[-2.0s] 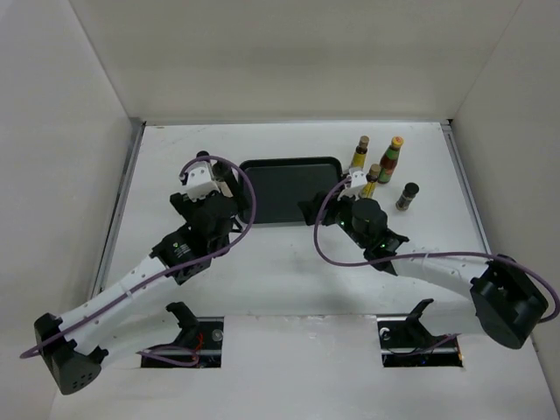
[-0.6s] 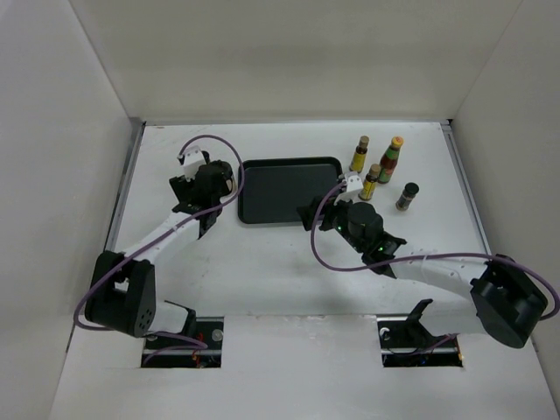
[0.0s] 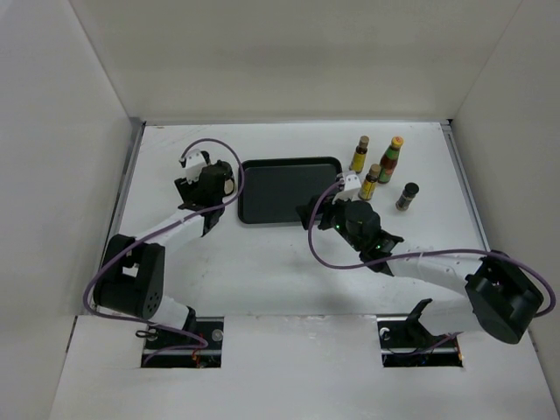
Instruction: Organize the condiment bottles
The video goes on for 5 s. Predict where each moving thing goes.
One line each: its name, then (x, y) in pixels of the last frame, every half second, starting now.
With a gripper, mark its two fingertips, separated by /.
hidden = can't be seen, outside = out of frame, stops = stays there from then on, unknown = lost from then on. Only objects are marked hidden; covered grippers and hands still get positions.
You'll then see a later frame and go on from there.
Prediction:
yellow-label bottle: (370, 182) (370, 182) (370, 182) (370, 182) (370, 182) (370, 182) (370, 182) (353, 171) (335, 159) (309, 153) (287, 162)
robot's left gripper: (191, 195)/(208, 187) (190, 202)/(208, 194) (243, 170)/(263, 166) (249, 167)/(266, 164) (244, 162)/(272, 157) (257, 155)/(272, 153) (251, 209)/(264, 208) (251, 212)/(274, 211) (250, 212)/(274, 210) (232, 209)/(257, 205) (231, 211)/(256, 205)
robot's right gripper: (296, 207)/(319, 201) (297, 206)/(320, 200) (312, 197)/(320, 196) (310, 195)/(330, 193) (311, 195)/(330, 193) (332, 183)/(343, 182) (362, 166)/(387, 172) (362, 168)/(381, 172) (369, 163)/(379, 165) (302, 139)/(311, 139) (280, 150)/(289, 149)

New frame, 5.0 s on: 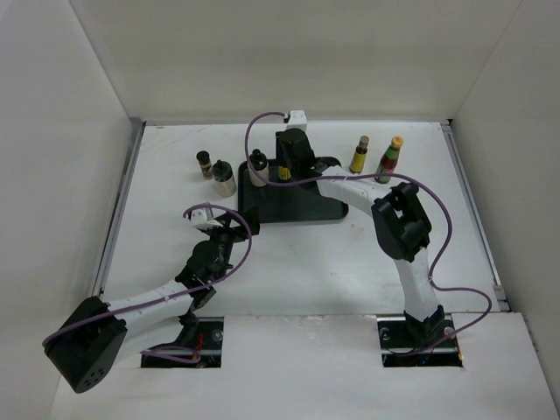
yellow-label bottle: (360, 155) (360, 155) (360, 155) (360, 155) (358, 155) (333, 158) (307, 160) stops
robot's right gripper: (280, 151)/(289, 150) (275, 147)/(301, 145) (350, 121)/(376, 127) (355, 139)/(374, 141) (360, 137)/(369, 139) (311, 133)/(320, 133) (304, 145)/(313, 145) (296, 143)/(316, 143) (378, 115)/(406, 124) (389, 146)/(407, 151) (393, 144)/(404, 146)

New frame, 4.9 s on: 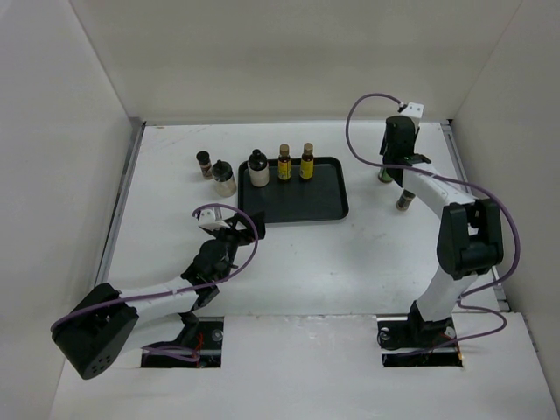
beige jar with dark lid: (224, 178) (224, 178) (224, 178) (224, 178) (224, 178) (224, 178) (224, 178) hidden hidden hidden (282, 193)
red sauce bottle with yellow cap: (392, 160) (388, 158) (344, 157) (331, 158) (325, 159) stops
robot's left gripper: (237, 215)/(262, 211) (237, 215)/(262, 211) (237, 215)/(262, 211) (237, 215)/(262, 211) (237, 215)/(262, 210) (213, 190)/(237, 179) (206, 176)/(234, 164) (215, 176)/(232, 171) (226, 176)/(246, 172) (256, 189)/(275, 188) (273, 187)/(300, 188)
robot's right gripper: (393, 144)/(403, 146) (386, 141)/(398, 142) (341, 138)/(353, 138) (328, 146)/(339, 145) (318, 141)/(342, 142) (340, 178)/(350, 180) (320, 195)/(344, 195) (319, 194)/(343, 194) (321, 195)/(344, 195) (330, 193)/(353, 195) (339, 189)/(363, 194)

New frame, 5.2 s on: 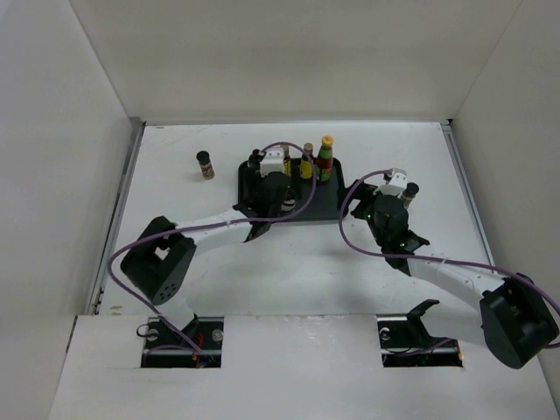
small brown spice jar: (205, 165) hidden hidden hidden hidden hidden hidden (258, 194) stops
robot's left gripper: (262, 181)/(293, 180) (193, 157)/(217, 144) (192, 158)/(209, 148) (197, 160)/(207, 154) (211, 161)/(223, 156) (248, 180)/(260, 177) (243, 193)/(266, 189) (224, 187)/(254, 177) (197, 222)/(222, 208) (209, 223)/(234, 210) (210, 223)/(235, 210)
robot's right gripper: (339, 190)/(363, 195) (338, 190)/(363, 195) (337, 192)/(362, 197) (337, 192)/(362, 197) (337, 192)/(362, 197) (337, 191)/(362, 197) (339, 189)/(363, 194) (355, 189)/(359, 189) (401, 172)/(428, 187) (401, 185)/(425, 196) (402, 184)/(415, 189)

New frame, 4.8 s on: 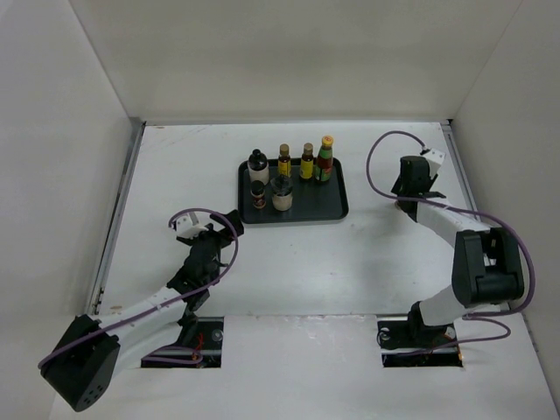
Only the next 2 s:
small dark pepper shaker: (405, 196) hidden (317, 192) stops
robot's right gripper: (403, 186)/(416, 192) (360, 171)/(374, 173) (312, 184)/(325, 183) (304, 187)/(331, 186) (352, 178)/(380, 187)

